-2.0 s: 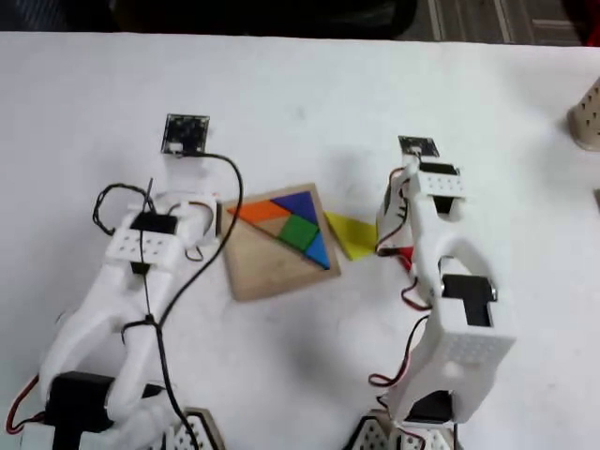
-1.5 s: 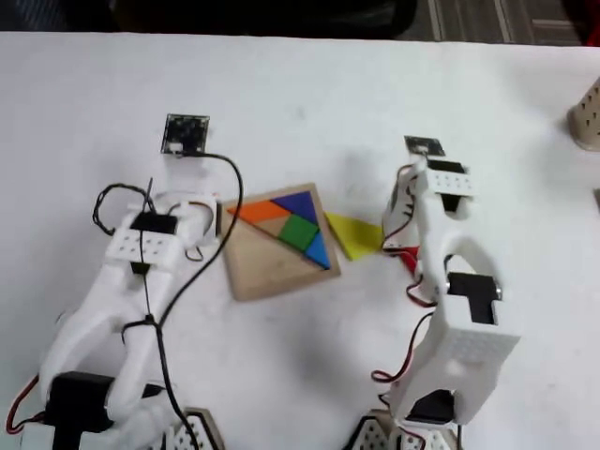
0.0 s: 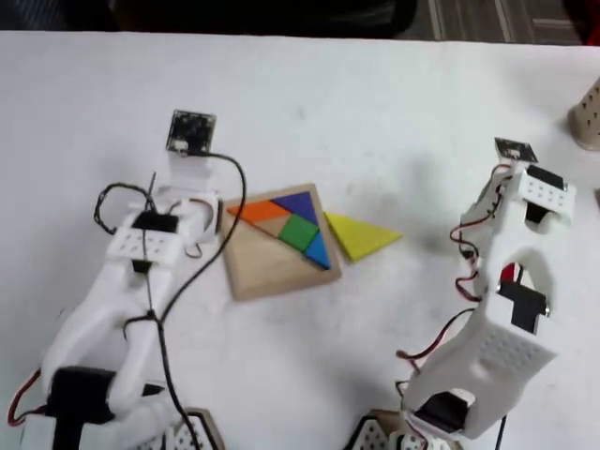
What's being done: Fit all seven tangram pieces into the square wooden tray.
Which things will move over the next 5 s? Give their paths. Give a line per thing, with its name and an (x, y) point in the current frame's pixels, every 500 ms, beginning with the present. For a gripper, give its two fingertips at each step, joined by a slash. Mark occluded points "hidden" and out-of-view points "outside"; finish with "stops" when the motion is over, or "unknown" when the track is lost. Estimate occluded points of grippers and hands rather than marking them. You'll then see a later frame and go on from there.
large red triangle: (502, 264) (502, 264) (503, 265) (509, 265) (515, 265) (448, 258) (363, 248) (277, 238) (270, 247) (262, 257) (261, 256)
left gripper: (219, 221)/(211, 219) (222, 228)/(214, 226) (222, 228)/(214, 226) (222, 228)/(214, 226) (222, 228)/(214, 226) (211, 222)/(202, 220) (196, 214)/(187, 213) (182, 206)/(172, 206) (176, 206)/(166, 206) (170, 205)/(160, 206) (167, 202)/(157, 203)
right gripper: (477, 244)/(502, 249) (474, 252)/(516, 262) (479, 254)/(516, 262) (485, 252)/(519, 260) (490, 250)/(523, 258) (426, 249)/(453, 247) (344, 249)/(364, 234) (262, 248)/(275, 221) (263, 261)/(266, 230) (263, 273)/(258, 239) (299, 252)/(309, 224)

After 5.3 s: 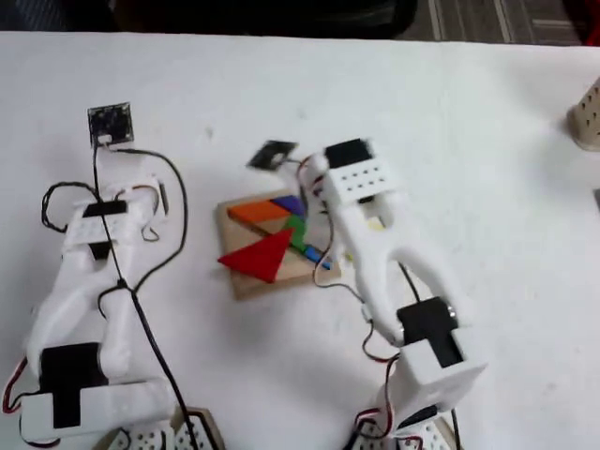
left gripper: (165, 201)/(156, 202) (207, 215)/(198, 214) (271, 246)/(262, 241) (295, 252)/(287, 246) (278, 230)/(270, 225) (264, 233)/(255, 229) (254, 258)/(246, 253) (260, 273)/(252, 267) (275, 266)/(268, 260) (287, 264)/(279, 258) (276, 259)/(268, 254)
right gripper: (318, 241)/(337, 216) (385, 248)/(412, 240) (430, 274)/(455, 274) (442, 288)/(464, 290) (440, 291)/(463, 293) stops

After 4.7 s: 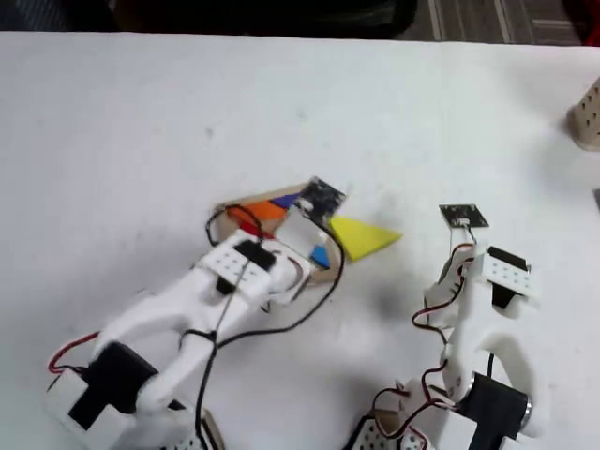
large red triangle: (260, 251) (255, 248) (251, 245) stops
large yellow triangle: (361, 235) (361, 235) (361, 235) (361, 235) (361, 235) hidden hidden hidden hidden (359, 239) (327, 235)
left gripper: (292, 270)/(284, 264) (262, 249)/(253, 245) (232, 227)/(223, 225) (203, 219)/(193, 218) (190, 217)/(181, 216) (187, 216)/(177, 216) stops
right gripper: (437, 292)/(459, 294) (437, 292)/(459, 294) (437, 292)/(459, 294) (437, 292)/(459, 294) (388, 271)/(414, 258) (357, 260)/(376, 228) (352, 257)/(364, 221) (349, 251)/(363, 220) (344, 243)/(365, 218) (339, 234)/(366, 216) (307, 230)/(333, 213)

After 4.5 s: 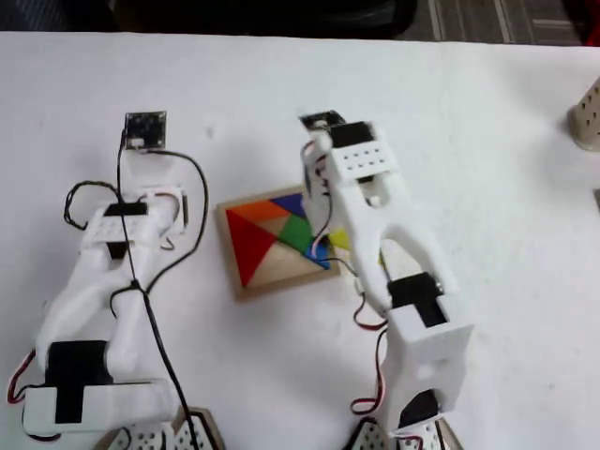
large yellow triangle: (359, 239) (327, 235) (295, 231) (286, 227) (286, 227) (286, 227) (284, 225) (279, 222) (277, 221) (277, 221) (281, 229)
left gripper: (186, 214)/(176, 214) (185, 214)/(175, 214) (184, 214)/(175, 214) (203, 220)/(194, 219) (253, 230)/(243, 227) (304, 251)/(295, 247) (307, 263)/(298, 259) (289, 257)/(280, 254) (273, 238)/(263, 236) (266, 221)/(257, 219) (270, 225)/(261, 223)
right gripper: (339, 234)/(366, 216) (307, 230)/(333, 213) (274, 226)/(301, 211) (309, 209)/(337, 200) (370, 223)/(395, 220) (393, 235)/(417, 236) stops

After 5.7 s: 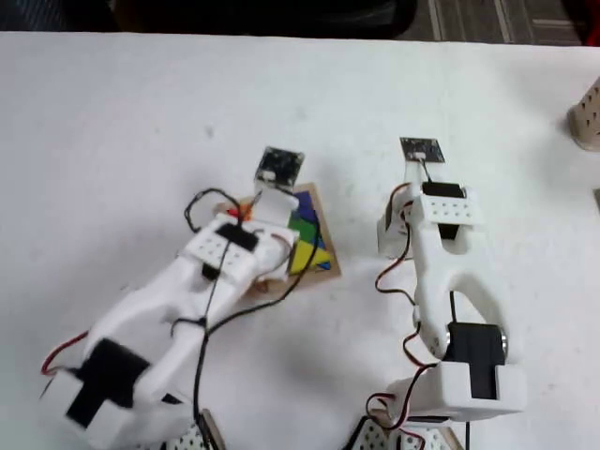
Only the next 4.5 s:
large yellow triangle: (292, 255) (288, 263) (286, 264) stops
left gripper: (282, 252)/(273, 249) (286, 261)/(276, 258) (301, 260)/(292, 257) (298, 267)/(290, 264) (260, 258)/(251, 255) (222, 248)/(213, 246) (180, 257)/(170, 255) (174, 275)/(163, 273) (176, 281)/(165, 279) (177, 283)/(167, 281)
right gripper: (394, 234)/(418, 235) (394, 235)/(418, 236) (394, 235)/(418, 236) (393, 237)/(417, 237) (388, 244)/(412, 243) (383, 252)/(407, 248) (370, 297)/(393, 289) (371, 314)/(393, 307) stops

